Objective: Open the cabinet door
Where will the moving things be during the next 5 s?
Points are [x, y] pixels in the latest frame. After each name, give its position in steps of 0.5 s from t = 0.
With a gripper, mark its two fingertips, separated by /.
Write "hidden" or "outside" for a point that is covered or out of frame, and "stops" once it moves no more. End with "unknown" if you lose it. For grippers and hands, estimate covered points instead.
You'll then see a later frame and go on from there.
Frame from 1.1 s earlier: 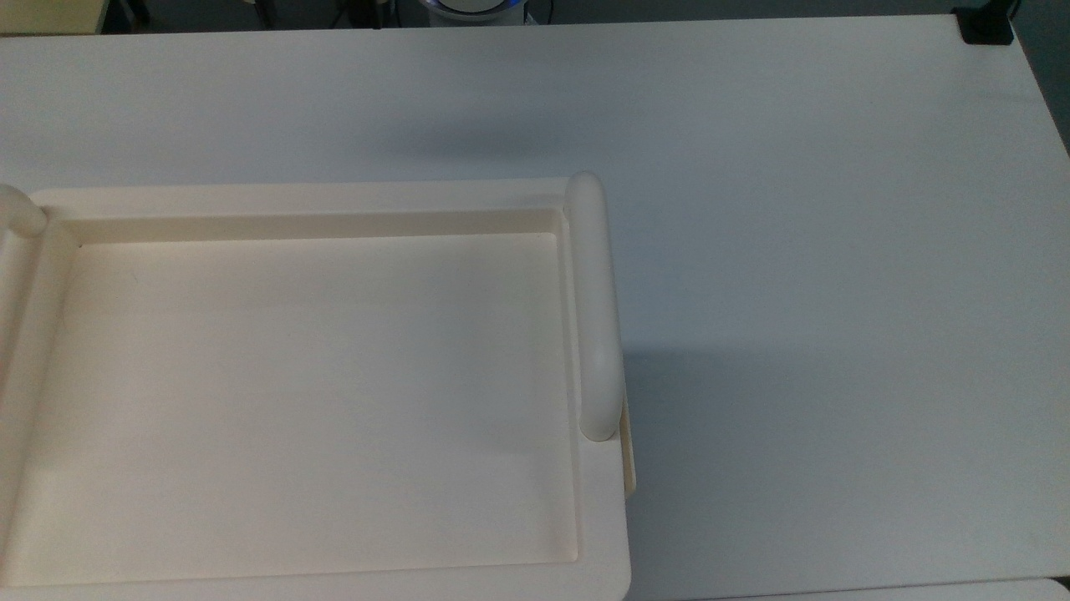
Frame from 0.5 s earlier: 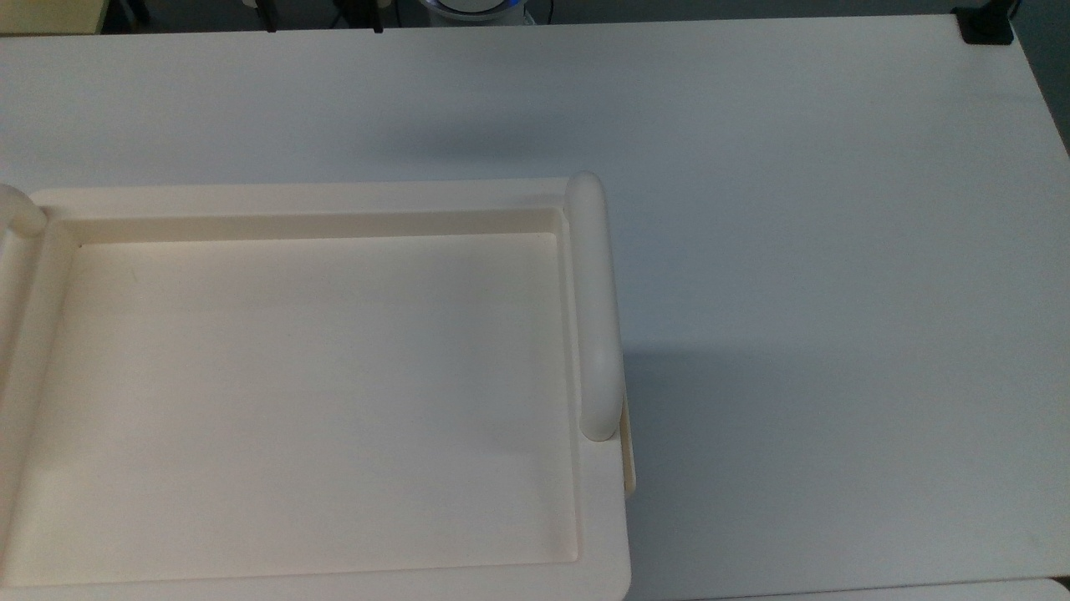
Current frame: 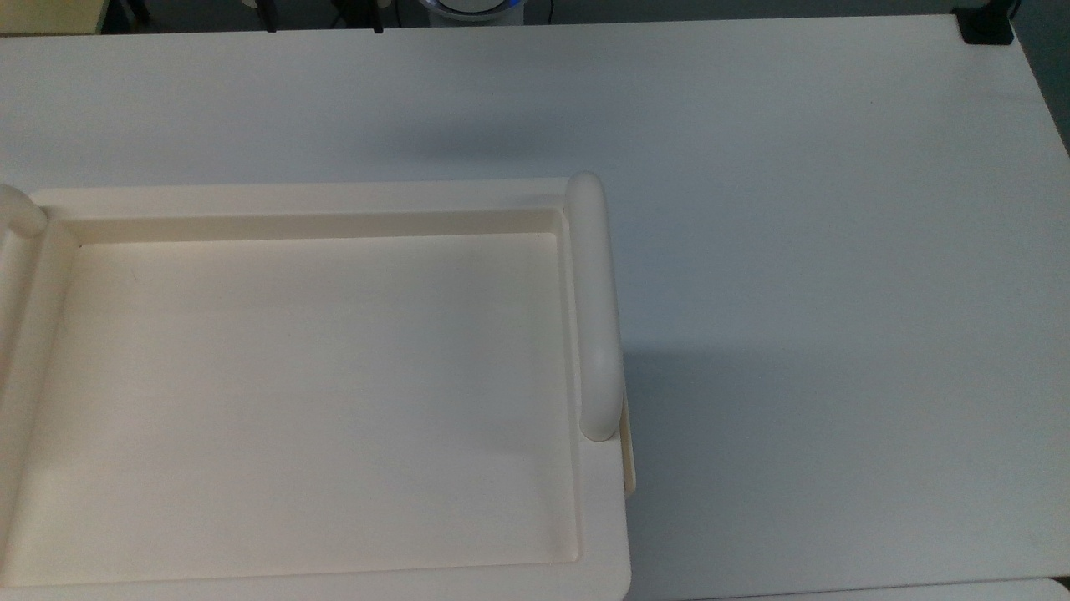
gripper: [276, 7]/[375, 8] [276, 7]/[375, 8] [277, 9]/[376, 9] [313, 50]/[417, 42] [326, 95]/[435, 86] [356, 145]/[457, 133] [405, 176]/[502, 161] [437, 207]/[534, 192] [448, 233]/[541, 220] [470, 248]/[554, 236] [493, 252]/[523, 247]

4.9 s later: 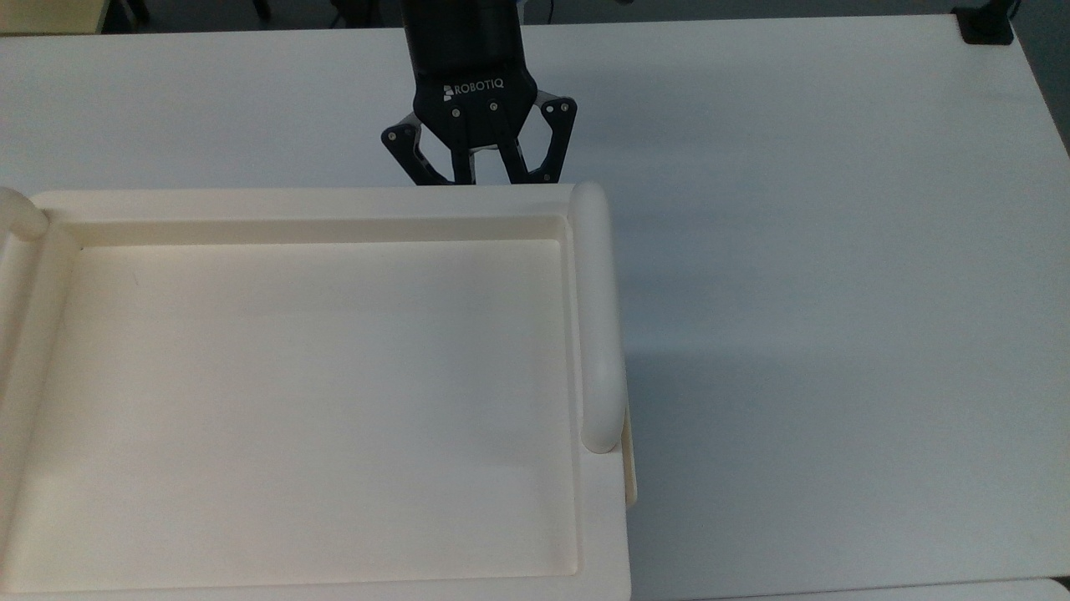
cream cabinet door: hidden hidden hidden [346, 219] [316, 181] [264, 149] [220, 132] [198, 127] stops
gripper: [483, 252]/[527, 246] [502, 250]/[522, 247] [496, 202]/[515, 199] [479, 154]/[497, 151] [376, 84]/[433, 72] [245, 30]/[328, 11] outside outside outside outside outside

